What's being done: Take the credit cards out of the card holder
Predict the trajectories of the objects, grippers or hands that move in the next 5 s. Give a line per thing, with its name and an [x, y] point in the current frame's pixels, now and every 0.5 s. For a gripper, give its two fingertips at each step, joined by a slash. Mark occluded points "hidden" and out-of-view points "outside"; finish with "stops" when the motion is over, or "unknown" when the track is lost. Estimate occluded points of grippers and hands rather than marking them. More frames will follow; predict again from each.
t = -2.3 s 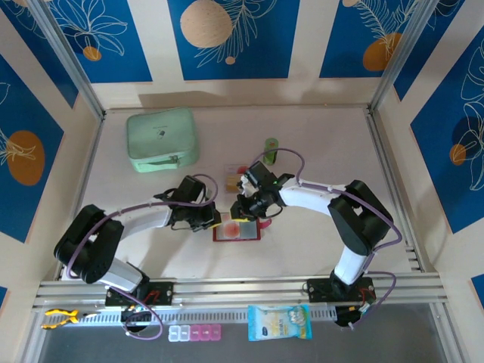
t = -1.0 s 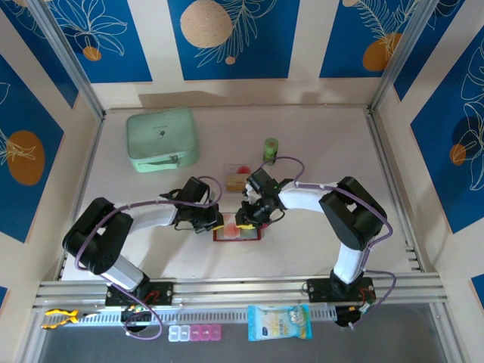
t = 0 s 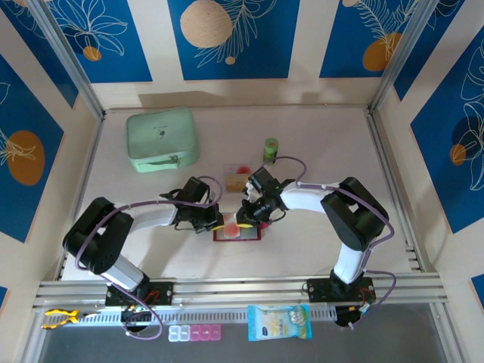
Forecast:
red and white credit card: [231, 225] [243, 222] [243, 225] [243, 225] [247, 208] [250, 181] [244, 164] [240, 166] [239, 169] stops
robot's left gripper: [223, 226]/[223, 225] [223, 226]/[223, 225] [223, 226]/[223, 225] [223, 225]/[223, 225] [222, 226]/[222, 226] [214, 219]/[215, 218] [202, 220]/[203, 220] [198, 221]/[199, 221] [199, 223]/[200, 222] [208, 224]/[208, 224] [216, 228]/[216, 228]
robot's right gripper: [239, 224]/[240, 224] [248, 219]/[249, 219] [248, 222]/[248, 222] [247, 222]/[248, 222] [252, 210]/[252, 210] [255, 181]/[255, 181] [248, 163]/[248, 162] [245, 163]/[245, 163] [245, 165]/[245, 161] [244, 170]/[246, 167] [242, 200]/[242, 200]

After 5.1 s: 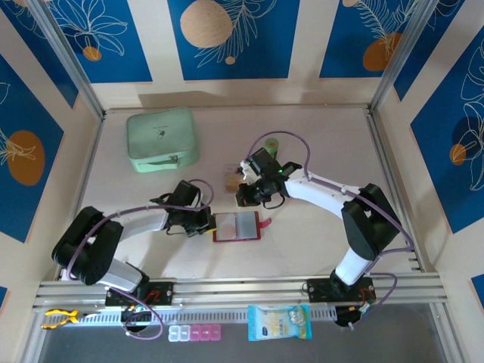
robot's left gripper: [216, 228]/[216, 228] [214, 228]/[214, 227] [214, 229]/[214, 228] [214, 229]/[215, 228] [214, 229]/[215, 228] [214, 228]/[215, 228] [215, 223]/[217, 222] [222, 225]/[227, 222] [227, 225]/[231, 223] [231, 222]/[237, 219] [241, 220]/[249, 217]
robot's right gripper: [239, 203]/[240, 203] [230, 214]/[233, 214] [228, 219]/[233, 220] [225, 225]/[231, 226] [226, 226]/[233, 228] [233, 226]/[239, 227] [235, 225]/[239, 227] [235, 225]/[240, 227] [236, 225]/[240, 227] [244, 215]/[249, 217] [261, 207]/[267, 209]

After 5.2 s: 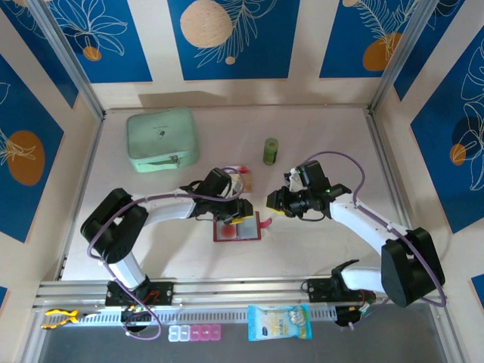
robot's left gripper: [244, 220]/[253, 216] [243, 219]/[250, 216] [225, 219]/[228, 217] [219, 225]/[219, 224] stops
robot's right gripper: [266, 205]/[273, 209] [262, 211]/[267, 214] [247, 218]/[250, 219] [239, 221]/[241, 222] [239, 225]/[240, 226] [239, 225]/[241, 226] [237, 222]/[240, 223] [234, 222]/[238, 223] [234, 223]/[237, 224] [233, 223]/[235, 223] [237, 221]/[238, 222]

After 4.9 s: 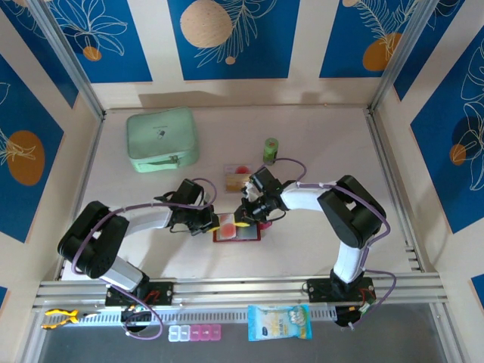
red and white credit card: [228, 226] [238, 226] [241, 227] [244, 228] [244, 228] [247, 219] [245, 191] [244, 163] [242, 164] [239, 169] [239, 169]
robot's left gripper: [218, 226]/[218, 226] [218, 226]/[218, 226] [218, 226]/[218, 226] [222, 227]/[223, 227] [227, 227]/[227, 227] [224, 228]/[225, 228] [221, 230]/[222, 229] [214, 221]/[218, 219] [202, 223]/[206, 220] [198, 222]/[204, 219] [183, 216]/[200, 208]
robot's right gripper: [235, 222]/[236, 223] [245, 222]/[245, 222] [247, 223]/[248, 223] [245, 224]/[247, 225] [245, 224]/[246, 224] [249, 216]/[249, 216] [251, 191]/[252, 190] [246, 162]/[246, 162] [244, 163]/[244, 162] [244, 166]/[245, 162] [260, 172]/[265, 160]

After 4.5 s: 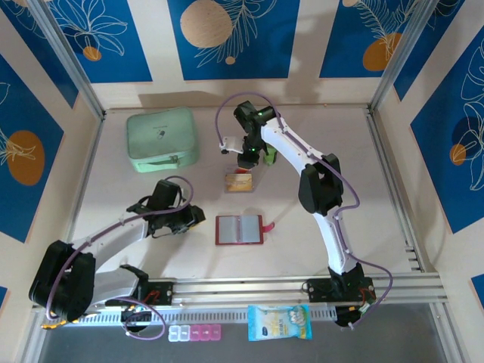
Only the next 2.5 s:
robot's left gripper: [198, 222]/[204, 219] [183, 216]/[200, 207] [163, 203]/[187, 196] [137, 187]/[164, 184] [134, 182]/[161, 181] [141, 176]/[168, 176]
robot's right gripper: [244, 166]/[245, 162] [260, 172]/[266, 161] [282, 183]/[294, 174] [295, 188]/[318, 183] [302, 170]/[326, 167] [305, 169]/[328, 167]

